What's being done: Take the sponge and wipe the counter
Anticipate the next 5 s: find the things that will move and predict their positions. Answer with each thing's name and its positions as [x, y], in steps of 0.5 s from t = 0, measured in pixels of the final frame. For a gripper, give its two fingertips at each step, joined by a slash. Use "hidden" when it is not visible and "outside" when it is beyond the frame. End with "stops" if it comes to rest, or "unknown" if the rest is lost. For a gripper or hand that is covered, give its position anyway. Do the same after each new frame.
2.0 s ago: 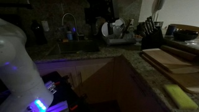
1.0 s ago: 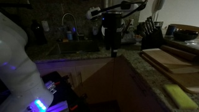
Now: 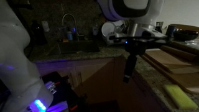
gripper: [127, 82]/[129, 73] [126, 95]/[132, 86] [133, 107]/[146, 102] [130, 107]/[146, 108] [144, 103]/[167, 110] [174, 91]/outside [168, 83]/[194, 87] [168, 74]/[191, 75] [167, 76]/[188, 75] [158, 85]/[175, 83] [166, 90]/[185, 88]

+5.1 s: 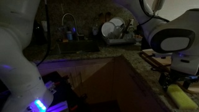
yellow sponge: [181, 97] [181, 96] [181, 96] [182, 97] [182, 97] [182, 98] [181, 99] [180, 96] [178, 94] [171, 71] [165, 45]
gripper: [166, 91]/[185, 88] [162, 90]/[180, 88] [163, 91]/[180, 89] [164, 92]/[183, 90] [162, 87]/[180, 86] [163, 91]/[181, 90] [163, 91]/[180, 90] [166, 90]/[175, 90] [167, 88]/[170, 88] [163, 64]/[167, 64] [160, 38]/[163, 37]

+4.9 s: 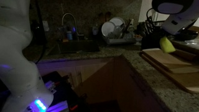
yellow sponge: [167, 45] [151, 46] [148, 51] [147, 58] [146, 65] [146, 72] [152, 79] [163, 87] [169, 76] [175, 65] [161, 57]
gripper: [161, 39]/[164, 39] [145, 40]/[148, 40] [142, 44]/[144, 44] [137, 61]/[139, 61] [138, 66]/[140, 67] [139, 67]/[141, 68] [144, 71]/[146, 72] [157, 84]/[160, 86] [168, 93]/[172, 95] [172, 65]/[175, 65] [156, 45]/[159, 45]

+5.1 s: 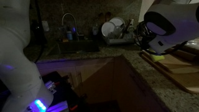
yellow sponge: [155, 54] [145, 62] [144, 62] [144, 62] [142, 64] [140, 65] [140, 66] [140, 67] [141, 69] [143, 71] [149, 76]
gripper: [150, 47]/[153, 48] [137, 56]/[140, 56] [138, 57]/[140, 57] [138, 56]/[140, 56] [138, 57]/[140, 57] [133, 63]/[135, 63] [133, 63]/[135, 63] [133, 63]/[135, 63] [135, 64]/[137, 65] [137, 66]/[139, 66] [141, 69]/[143, 69]

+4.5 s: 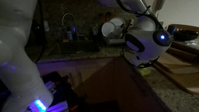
yellow sponge: [143, 71] [149, 76] [154, 81] [161, 87] [169, 95] [172, 97] [163, 83] [154, 70] [148, 62] [143, 58] [138, 54]
gripper: [136, 65]/[139, 66] [140, 68]/[143, 69] [148, 73]/[150, 74] [158, 81]/[162, 82] [174, 92]/[178, 94] [172, 92]/[177, 93] [159, 83]/[163, 84] [151, 61]/[154, 61] [134, 58]/[136, 58] [135, 63]/[137, 63] [135, 52]/[137, 51]

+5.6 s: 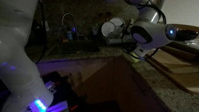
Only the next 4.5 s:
yellow sponge: [135, 57] [136, 59] [134, 59] [132, 56] [130, 51] [128, 51] [128, 56] [130, 59] stops
gripper: [127, 53]/[129, 52] [129, 55]/[131, 54] [128, 57]/[129, 57] [131, 50]/[133, 50] [126, 42]/[128, 42] [122, 46]/[124, 46] [123, 55]/[124, 55] [124, 57]/[126, 57] stops

